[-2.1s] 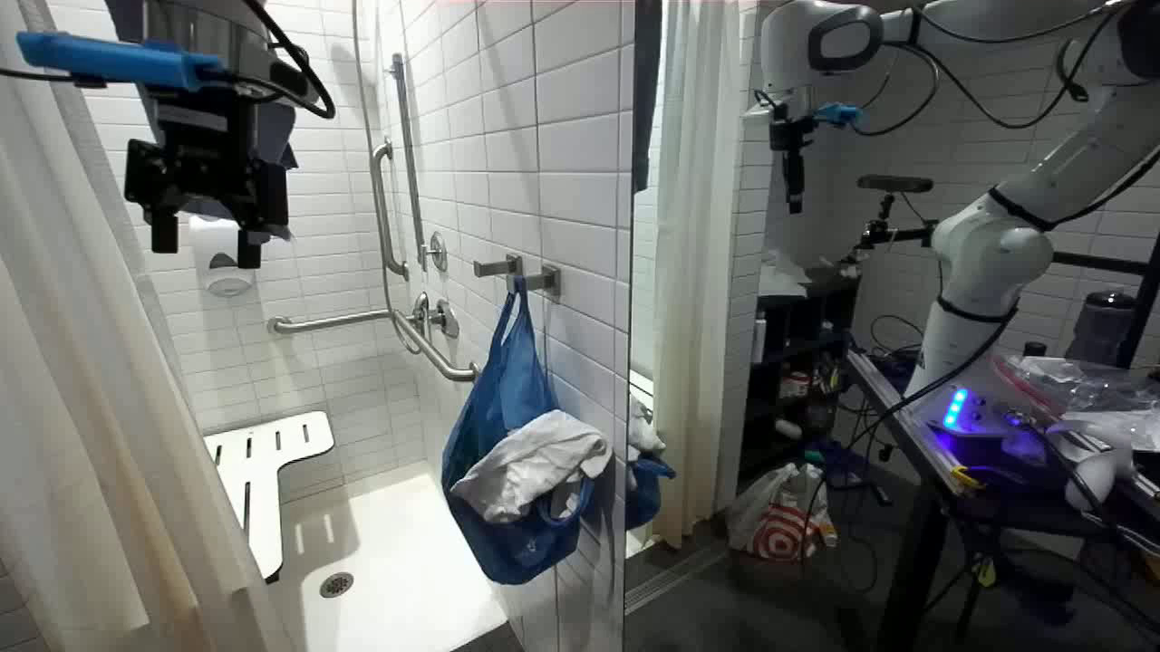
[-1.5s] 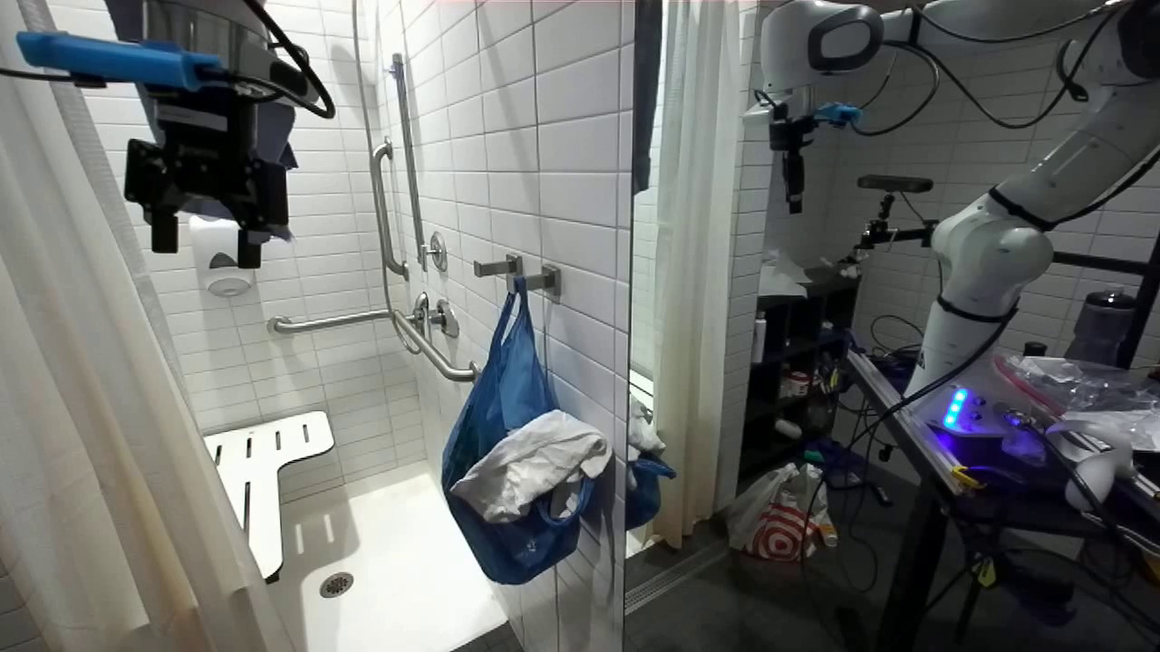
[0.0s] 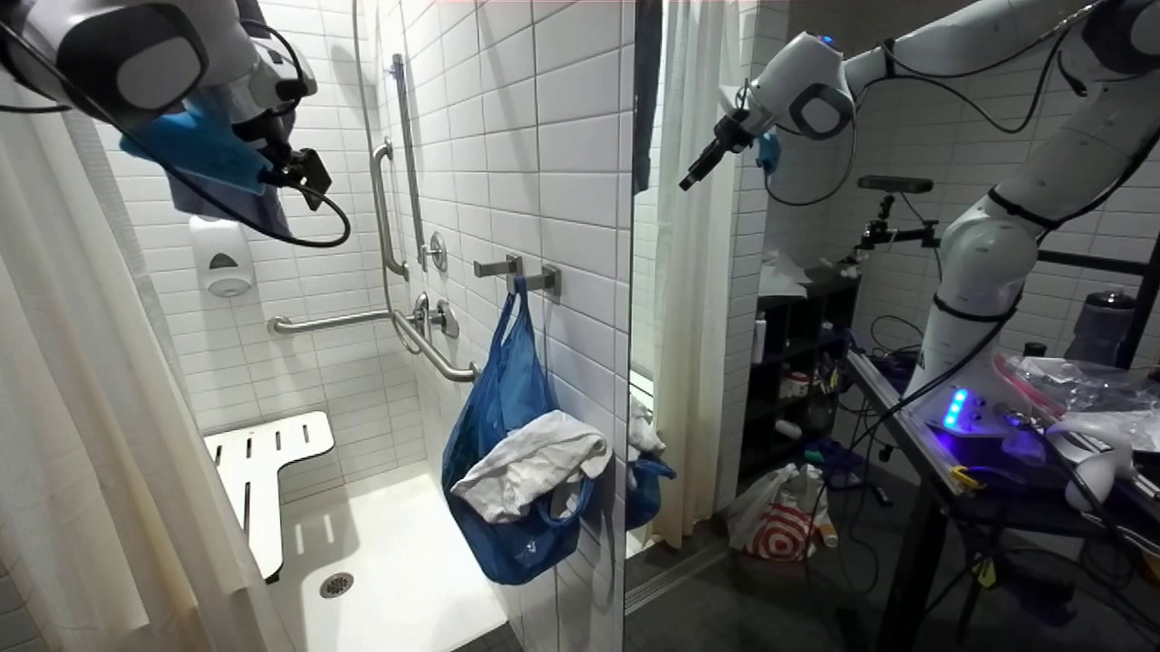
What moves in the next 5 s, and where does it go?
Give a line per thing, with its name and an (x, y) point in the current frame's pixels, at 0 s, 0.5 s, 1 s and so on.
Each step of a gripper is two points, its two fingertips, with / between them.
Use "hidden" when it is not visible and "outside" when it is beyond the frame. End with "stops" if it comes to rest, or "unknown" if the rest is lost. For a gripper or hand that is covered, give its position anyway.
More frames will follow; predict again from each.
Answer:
gripper: (317, 210)/(257, 191) (298, 209)/(235, 195) (277, 208)/(211, 205) (240, 170)/(173, 178) (212, 69)/(142, 73) (210, 55)/(140, 58) (210, 55)/(139, 58) (210, 55)/(139, 58) (210, 55)/(139, 58) (192, 46)/(120, 48) (185, 48)/(116, 52)

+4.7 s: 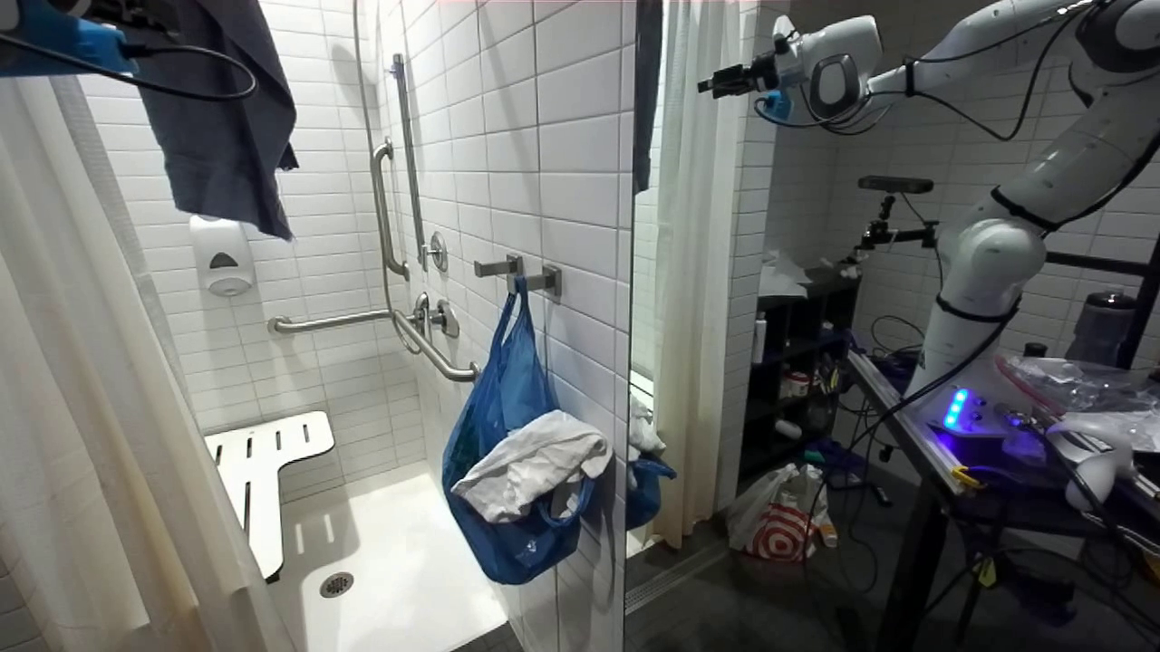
gripper: (181, 43)/(108, 45) (197, 51)/(131, 56) (196, 50)/(135, 58) (153, 58)/(92, 63) (147, 53)/(86, 58) (147, 53)/(86, 58) (147, 53)/(86, 58) (159, 52)/(100, 58) (196, 52)/(142, 58) (207, 72)/(155, 81) (203, 78)/(163, 87)

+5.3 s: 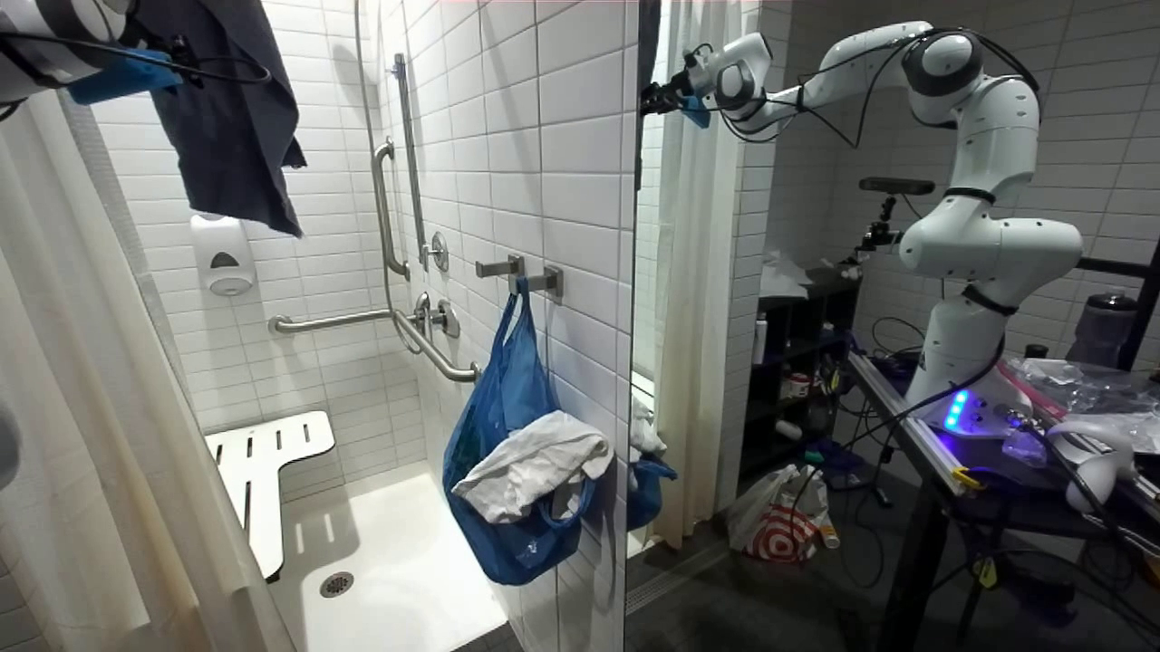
dark blue towel: (223, 101) (225, 101) (235, 99) (246, 96) (265, 96) (304, 101) (321, 101) (338, 101) (352, 100) (369, 102) (387, 105)
gripper: (202, 85)/(177, 91) (194, 92)/(193, 93) (199, 86)/(198, 86) (224, 59)/(223, 59) (274, 59)/(273, 60) (334, 58)/(333, 58) (354, 47)/(353, 47) (372, 38)/(371, 38) (379, 18)/(379, 18) (393, 8)/(392, 8) (406, 11)/(405, 11)

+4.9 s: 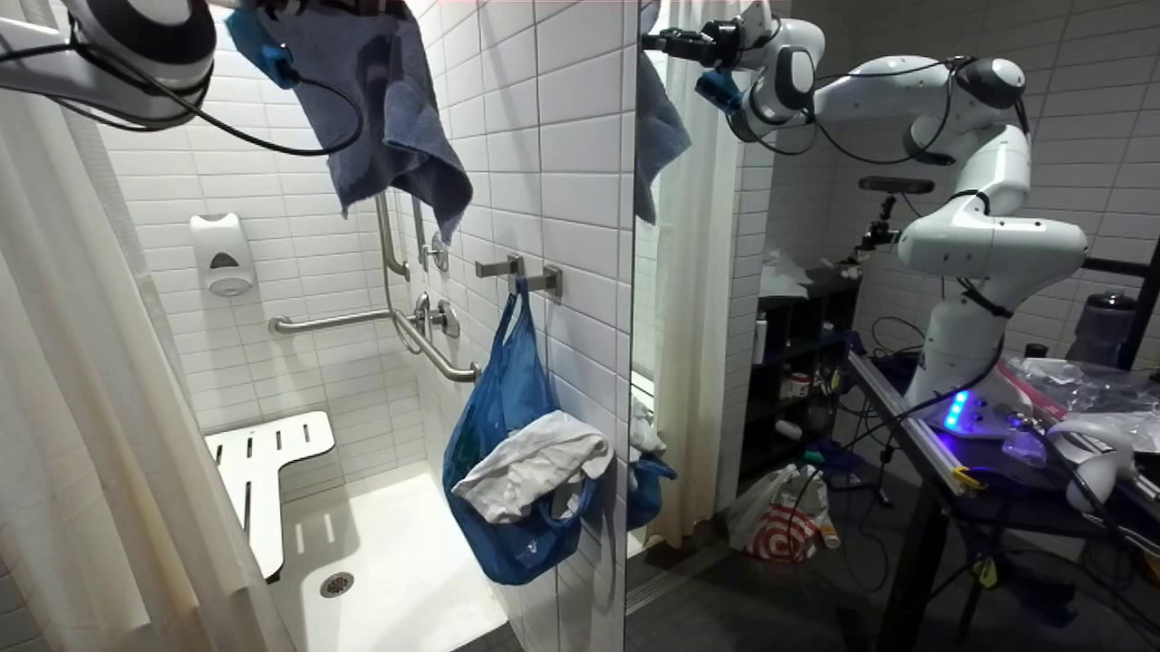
dark blue towel: (379, 103) (408, 112) (385, 174) (358, 240) (332, 306) (371, 315) (411, 324) (440, 329) (451, 326) (459, 333) (471, 324)
gripper: (401, 9)/(400, 9) (429, 14)/(428, 14) outside outside outside (342, 31)/(341, 31) (387, 46)/(386, 46) (429, 69)/(429, 69) (460, 77)/(460, 77) (469, 75)/(469, 75) (494, 61)/(493, 60)

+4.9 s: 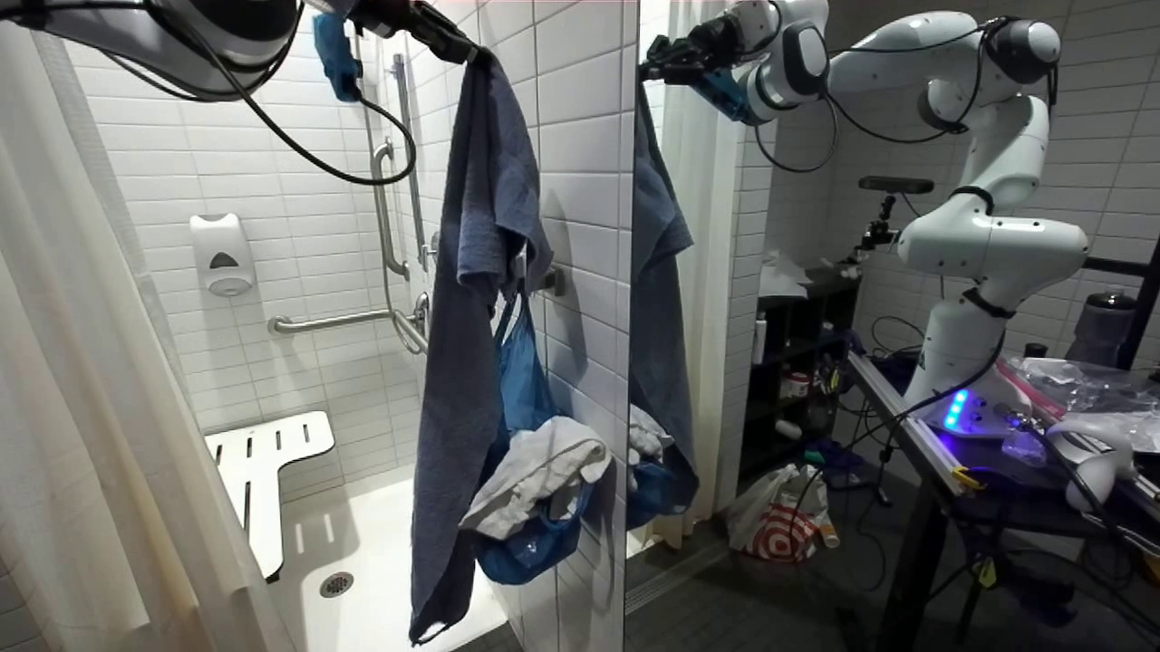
dark blue towel: (469, 326) (484, 313) (503, 303) (512, 291) (512, 281) (504, 272) (497, 264) (497, 264) (498, 269) (501, 276) (506, 283)
gripper: (490, 64)/(489, 64) (519, 42)/(518, 42) (554, 24)/(553, 23) (562, 6)/(562, 5) outside outside outside outside outside outside (563, 3)/(563, 3)

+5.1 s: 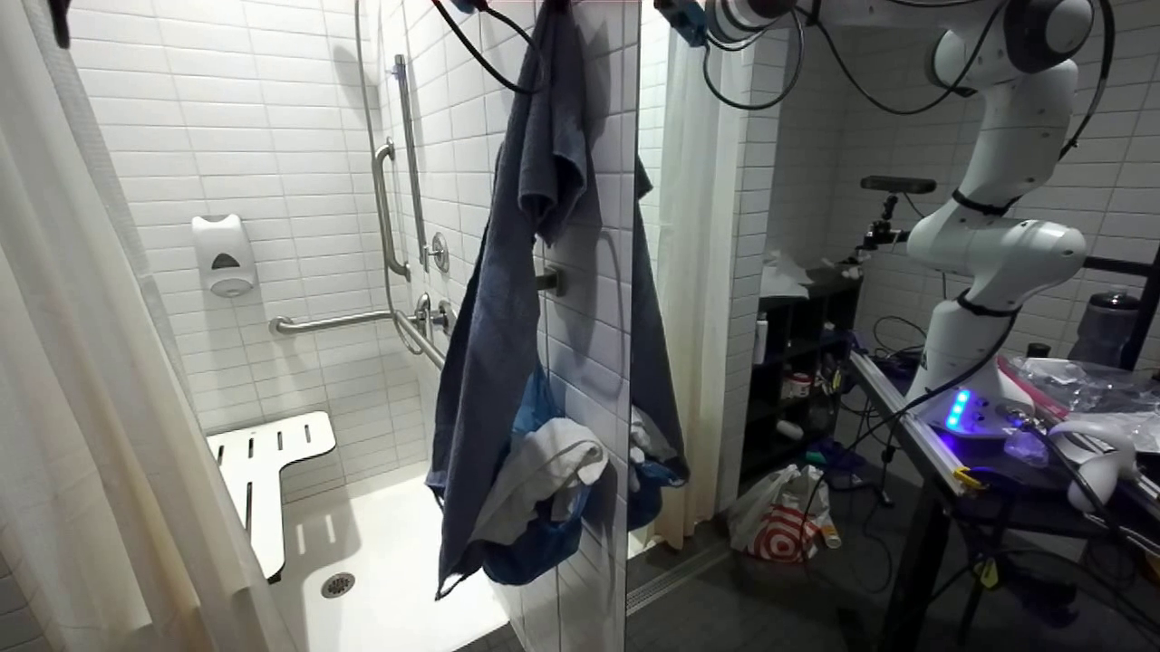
dark blue towel: (507, 284) (513, 290) (518, 297) (523, 297) (527, 286) (493, 268) (470, 257) (461, 251) (472, 248) (479, 246) (482, 245)
gripper: (566, 6)/(566, 5) (577, 12)/(576, 12) (588, 10)/(588, 9) (597, 14)/(596, 13) outside outside outside outside outside outside outside

